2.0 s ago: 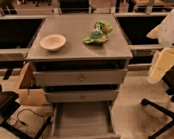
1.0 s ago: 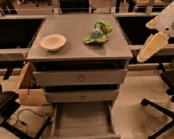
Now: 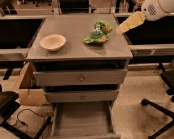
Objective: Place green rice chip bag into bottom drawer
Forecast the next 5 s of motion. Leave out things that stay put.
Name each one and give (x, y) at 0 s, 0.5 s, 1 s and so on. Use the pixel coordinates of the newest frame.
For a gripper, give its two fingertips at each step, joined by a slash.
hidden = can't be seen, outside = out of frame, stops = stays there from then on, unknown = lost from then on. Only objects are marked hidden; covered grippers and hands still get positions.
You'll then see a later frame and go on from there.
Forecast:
green rice chip bag: (99, 33) (99, 33) (99, 33) (99, 33) (99, 33) (98, 34) (97, 34) (98, 34) (107, 31) (122, 28) (140, 34)
robot gripper with yellow fingers: (118, 31)/(124, 24) (113, 31)/(119, 24) (100, 29)/(105, 23) (90, 30)/(96, 25) (85, 32)/(91, 27) (84, 34)/(89, 29) (85, 37)/(89, 31) (87, 36)/(90, 32) (98, 32)/(100, 30) (114, 28)/(115, 26) (131, 34)/(132, 31)

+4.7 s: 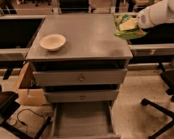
green rice chip bag: (129, 27) (146, 37) (154, 43) (158, 47) (161, 51) (158, 73) (149, 94) (140, 105) (135, 106) (114, 115) (101, 119)
robot gripper with yellow fingers: (120, 27)/(121, 25) (136, 37)/(137, 34) (145, 44)/(146, 40) (151, 49)/(152, 45) (157, 54)/(158, 50) (156, 77)/(158, 72) (147, 97)/(150, 91) (136, 108)/(140, 101) (131, 109)/(134, 102) (111, 117)/(114, 111) (98, 121)/(101, 116)

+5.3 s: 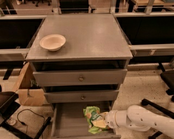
green rice chip bag: (95, 120) (93, 119) (89, 118) (85, 116) (81, 115) (81, 115) (81, 115) (84, 117) (87, 119) stops
robot gripper with yellow fingers: (92, 122)/(94, 117) (90, 122)/(93, 116) (86, 119)/(88, 115) (81, 117)/(83, 113) (77, 116)/(79, 112) (77, 116)/(79, 113) (77, 116)/(79, 113) (76, 119)/(80, 111) (74, 122)/(81, 111) (72, 127)/(81, 115) (71, 136)/(82, 124)

